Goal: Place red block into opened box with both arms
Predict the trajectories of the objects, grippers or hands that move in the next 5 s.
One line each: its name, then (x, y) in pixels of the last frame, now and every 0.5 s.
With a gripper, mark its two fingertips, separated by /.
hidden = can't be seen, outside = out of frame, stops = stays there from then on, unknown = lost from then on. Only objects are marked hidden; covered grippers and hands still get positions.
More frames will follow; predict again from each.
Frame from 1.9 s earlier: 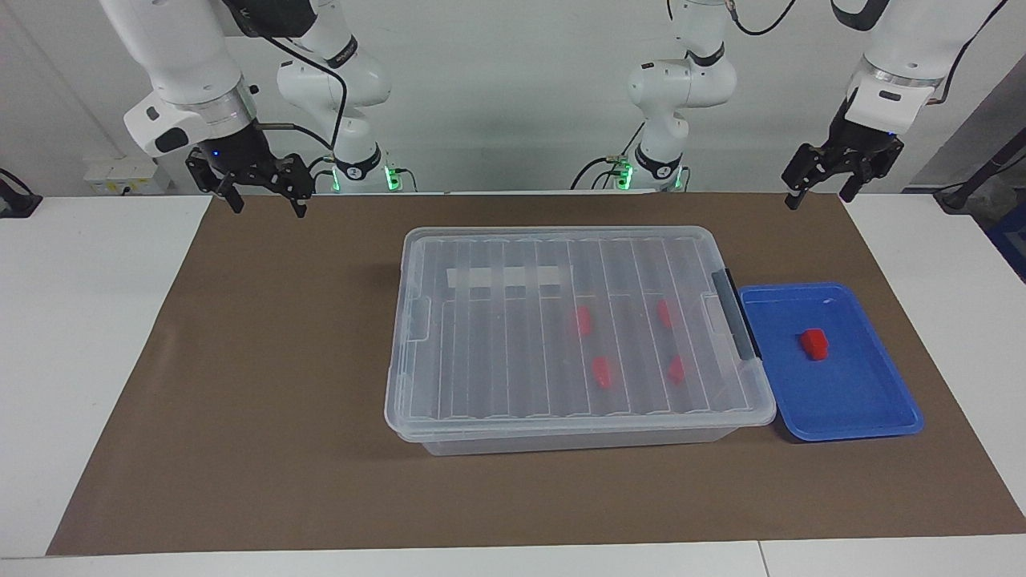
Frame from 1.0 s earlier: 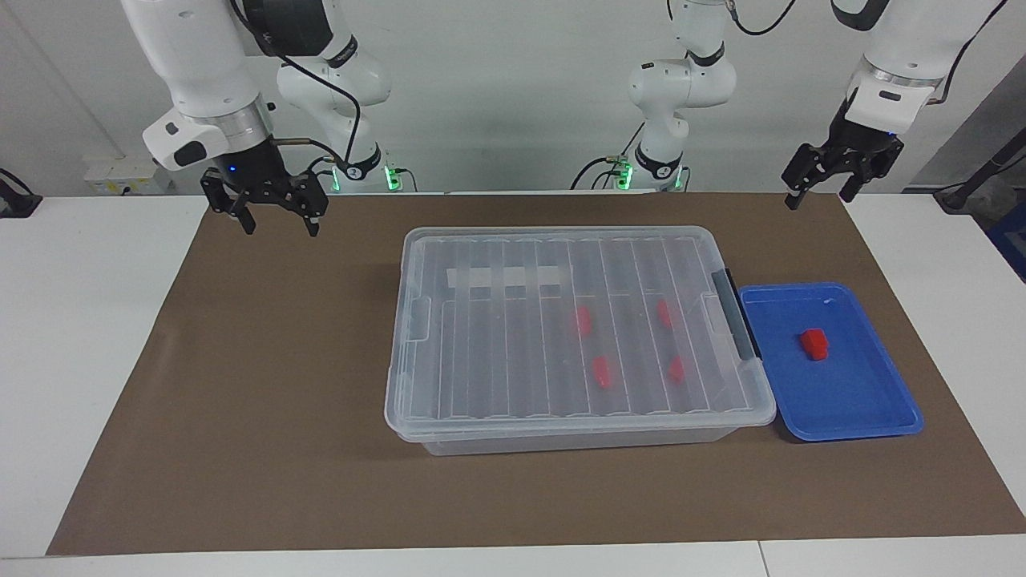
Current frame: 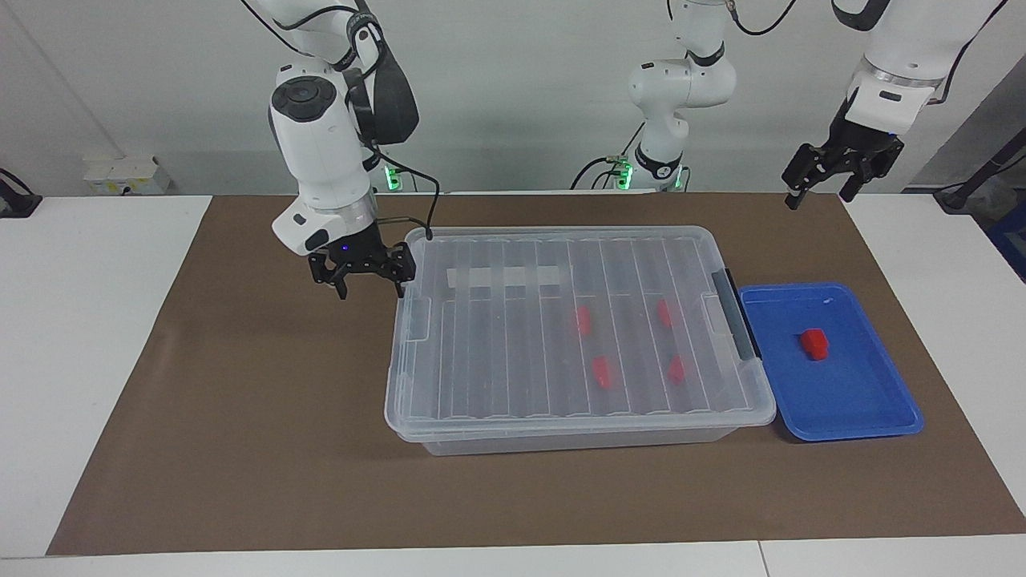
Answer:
clear plastic box lid: (569, 324) (569, 324) (566, 324) (528, 325) (489, 325) (455, 325) (443, 325) stops
red block: (814, 343) (814, 343) (814, 343) (814, 343) (814, 343) (816, 344) (819, 340) (850, 261) (741, 291) (668, 311) (649, 324)
robot's left gripper: (795, 205)/(846, 197) (826, 202)/(875, 193) (824, 235)/(875, 229) (825, 315)/(871, 310) (802, 347)/(845, 344) (805, 350)/(835, 348) (810, 343)/(826, 343) (839, 265)/(855, 262) (730, 301)/(743, 293) (641, 321)/(654, 314) (639, 332)/(652, 326)
robot's right gripper: (346, 295)/(399, 294) (362, 296)/(412, 295) (355, 295)/(405, 295) (314, 304)/(365, 299) (278, 310)/(330, 299) (247, 312)/(299, 298) (236, 311)/(288, 296) (229, 311)/(282, 295) (227, 300)/(282, 289) (272, 275)/(325, 272) (276, 254)/(332, 254)

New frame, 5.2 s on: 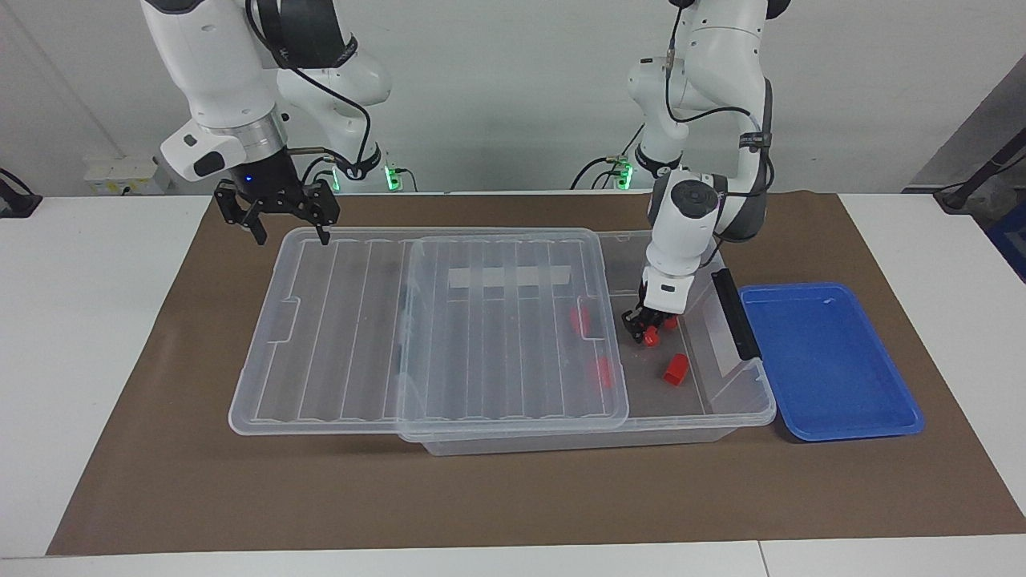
clear plastic box lid: (436, 325) (436, 325) (436, 325) (436, 325) (436, 325) (436, 325) (447, 325) (477, 325) (515, 325) (540, 324) (554, 324)
robot's left gripper: (639, 342)/(651, 335) (639, 345)/(652, 339) (634, 347)/(664, 332) (658, 323)/(686, 307) (759, 260)/(794, 250) (830, 218)/(883, 212) (822, 220)/(877, 215) (779, 191)/(837, 191) stops
robot's right gripper: (265, 240)/(324, 241) (253, 224)/(312, 226) (247, 222)/(305, 225) (250, 238)/(286, 240) (248, 280)/(248, 280) (228, 312)/(229, 313) (253, 326)/(253, 326) (304, 323)/(304, 323) (339, 316)/(339, 316) (366, 311)/(366, 311) (379, 307)/(379, 307)

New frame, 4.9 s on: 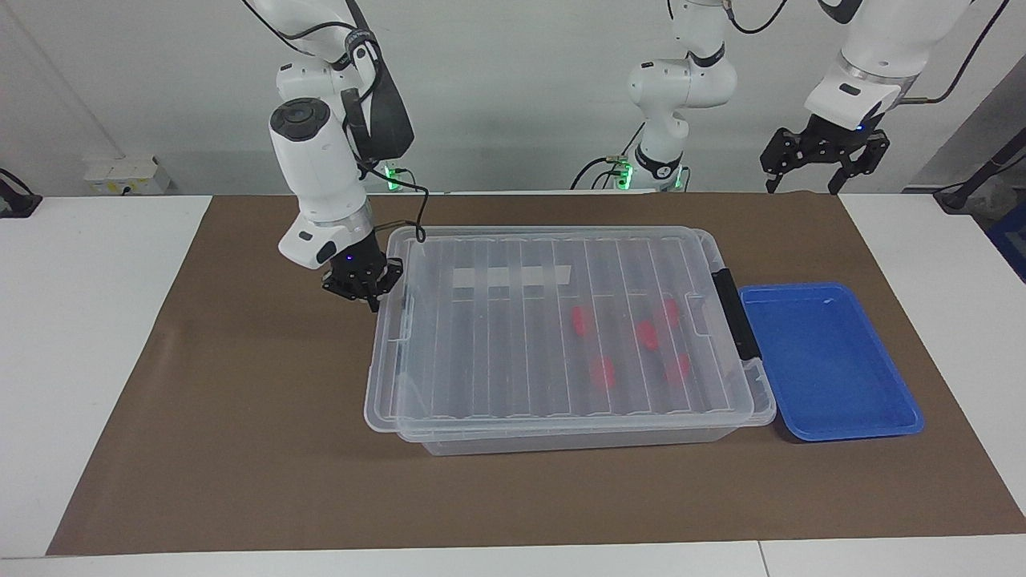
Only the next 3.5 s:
robot's right gripper: (376, 308)/(376, 308) (386, 305)/(387, 305) (363, 298)/(363, 298) (294, 260)/(319, 260) (219, 207)/(280, 212) (226, 207)/(285, 212) (232, 212)/(290, 217) (232, 214)/(292, 215)

